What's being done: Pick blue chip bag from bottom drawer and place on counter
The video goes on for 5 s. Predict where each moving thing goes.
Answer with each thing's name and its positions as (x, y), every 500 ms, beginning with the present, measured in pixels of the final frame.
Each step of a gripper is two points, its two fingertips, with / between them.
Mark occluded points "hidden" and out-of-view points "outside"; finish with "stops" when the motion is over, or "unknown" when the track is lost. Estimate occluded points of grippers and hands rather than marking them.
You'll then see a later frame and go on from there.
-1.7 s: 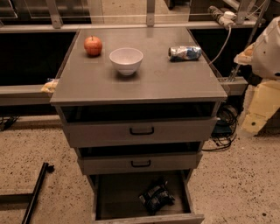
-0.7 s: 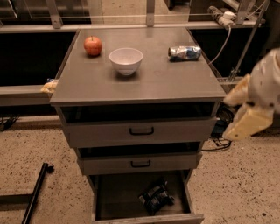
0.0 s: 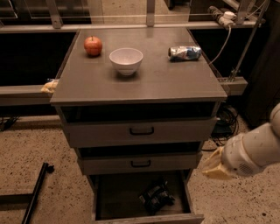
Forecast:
robot gripper with yellow fingers: (203, 166)/(202, 173) (201, 167)/(200, 174) (194, 173)/(195, 179) (186, 178)/(187, 183) (178, 178)/(179, 182) (173, 183)/(174, 186) (169, 188)/(170, 191) (158, 191)/(158, 194) (153, 191)/(154, 194) (155, 192)/(156, 195) (158, 193)/(159, 196)

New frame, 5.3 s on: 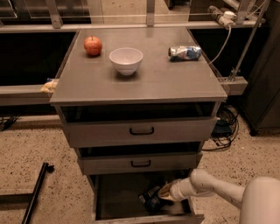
blue chip bag: (157, 196) (157, 196) (157, 196) (157, 196) (156, 197) (155, 198) (155, 199) (159, 199) (161, 199) (161, 195) (161, 189)
robot gripper with yellow fingers: (158, 193)/(159, 196) (158, 185)/(160, 206) (161, 176)/(163, 212) (160, 176)/(161, 209) (160, 179)/(161, 207) (159, 184)/(160, 205) (160, 189)/(161, 201) (163, 192)/(163, 199) (164, 194)/(165, 199) (166, 190)/(166, 195) (167, 184)/(168, 189)

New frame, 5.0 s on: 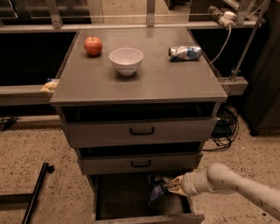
blue chip bag: (161, 189) (162, 188) (166, 183) (168, 176) (169, 168) (169, 154) (172, 134) (174, 119) (175, 104) (176, 91) (173, 76)
robot gripper with yellow fingers: (167, 184)/(168, 189) (168, 184)/(169, 188) (174, 179)/(175, 184) (180, 172)/(180, 177) (182, 163)/(182, 168) (183, 148)/(184, 154) (188, 126)/(189, 135) (190, 109)/(192, 119) (192, 92)/(194, 103) (192, 80)/(193, 89) (188, 66)/(190, 74)

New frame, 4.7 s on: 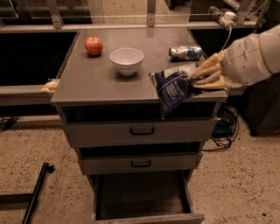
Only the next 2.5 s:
blue chip bag: (176, 87) (172, 71) (170, 63) (169, 62) (172, 67) (175, 73)
robot gripper with yellow fingers: (192, 76)/(193, 85) (187, 61)/(188, 68) (182, 53)/(184, 61) (179, 50)/(181, 60) (179, 47)/(181, 64) (179, 44)/(181, 69)

